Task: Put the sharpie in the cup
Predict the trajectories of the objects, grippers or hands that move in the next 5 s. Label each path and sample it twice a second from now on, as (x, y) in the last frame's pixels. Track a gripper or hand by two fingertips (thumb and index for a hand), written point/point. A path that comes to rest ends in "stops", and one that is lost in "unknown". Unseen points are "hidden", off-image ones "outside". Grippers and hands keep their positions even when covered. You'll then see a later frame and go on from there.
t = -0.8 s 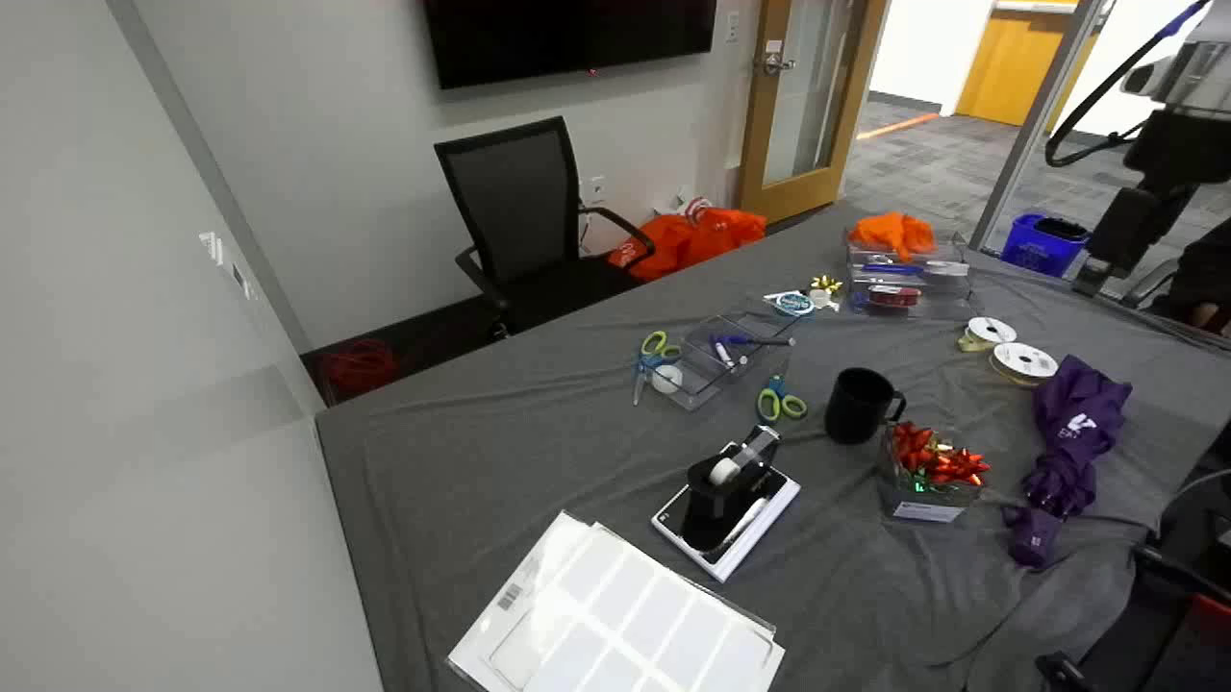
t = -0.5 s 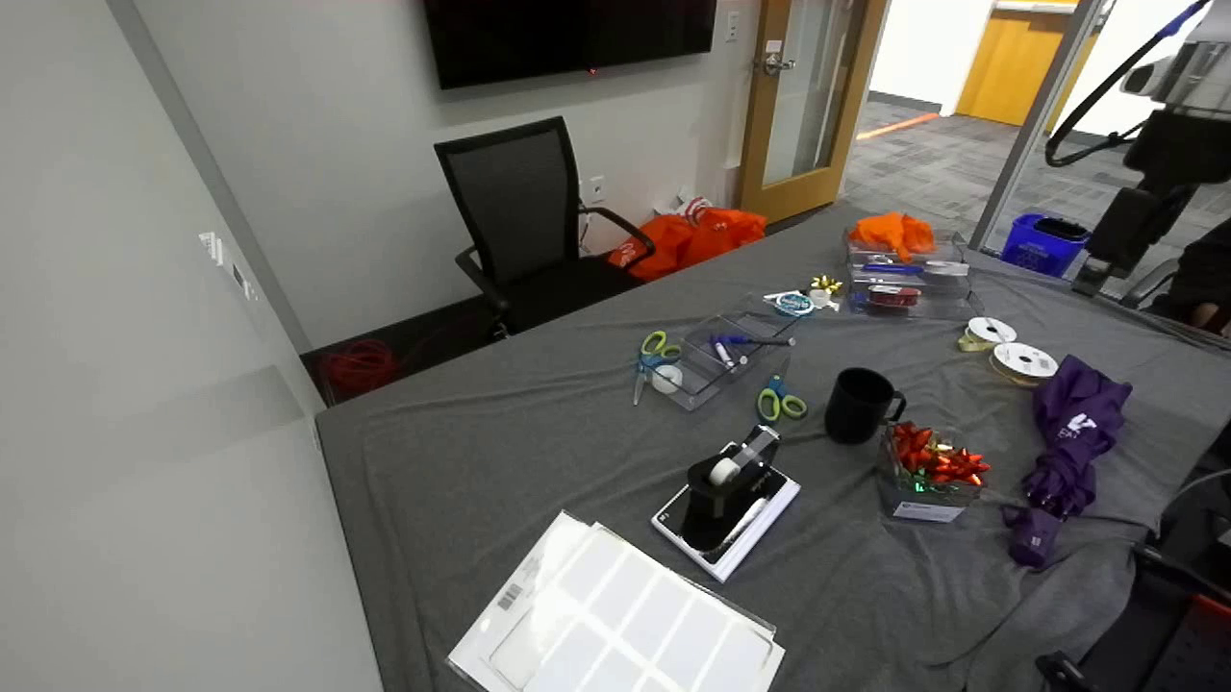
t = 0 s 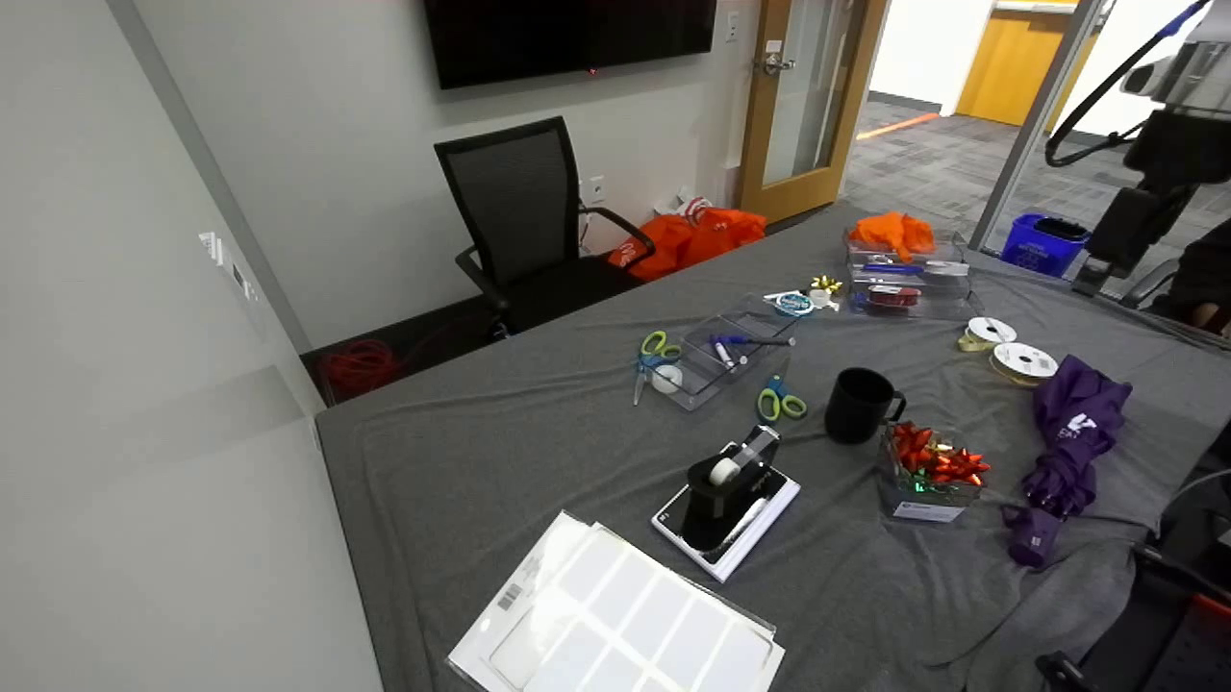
human hand: (1214, 308)/(1200, 323) (1214, 308)/(1200, 323) (1207, 292)/(1202, 308) (1200, 274)/(1204, 292) (1184, 261)/(1194, 280) (1164, 257)/(1179, 280) outside (1223, 233)/(1227, 256) (1220, 242)/(1227, 263) (1214, 253)/(1225, 272) (1218, 273)/(1227, 290)
gripper: (1113, 271)/(1085, 288) (1113, 271)/(1085, 288) (1113, 271)/(1085, 288) (1106, 269)/(1076, 284) (1019, 237)/(981, 239) (905, 232)/(863, 226) (876, 227)/(833, 221) (847, 252)/(801, 249) (820, 293)/(772, 294) (808, 312)/(763, 319) (797, 320)/(757, 331)

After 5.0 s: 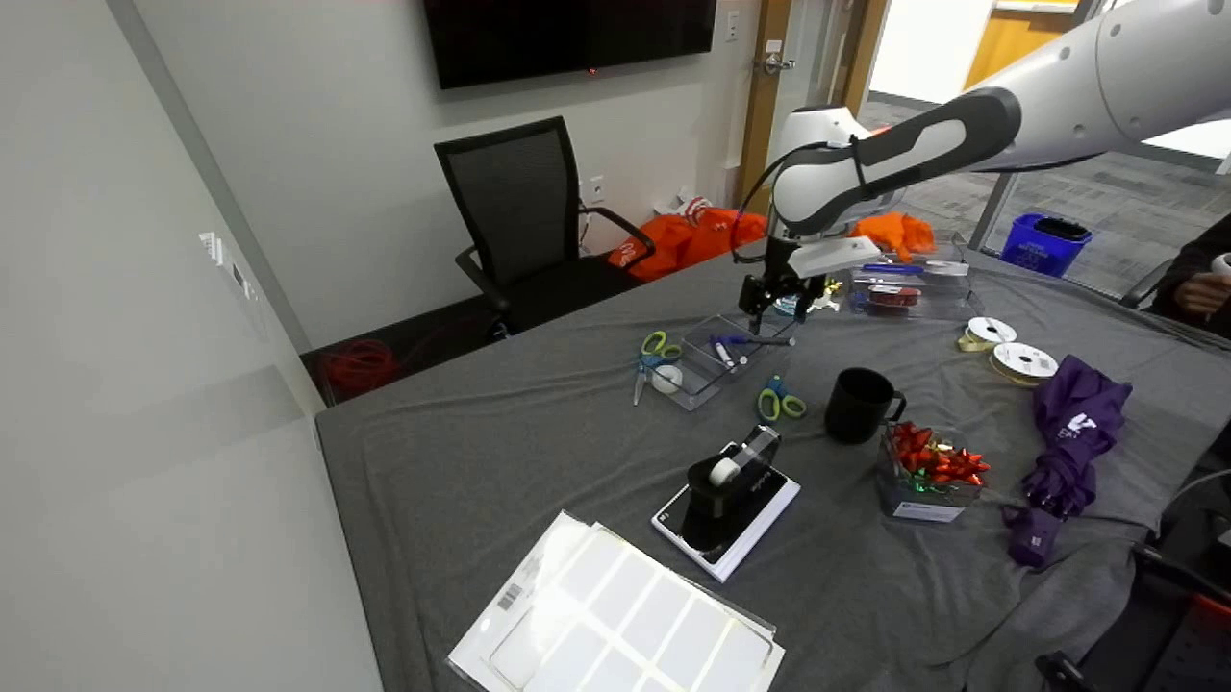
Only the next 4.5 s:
blue sharpie marker: (752, 340) (752, 340) (766, 334) (787, 324) (808, 314) (848, 321) (876, 347) (888, 366) (875, 383) (866, 406)
gripper: (797, 320)/(757, 331) (793, 338)/(759, 350) (784, 345)/(770, 350) (791, 337)/(783, 339) (825, 311)/(817, 313) (879, 307)/(870, 309) (903, 340)/(893, 343) (913, 358)/(902, 361) (899, 372)/(888, 376) (889, 349)/(851, 361)

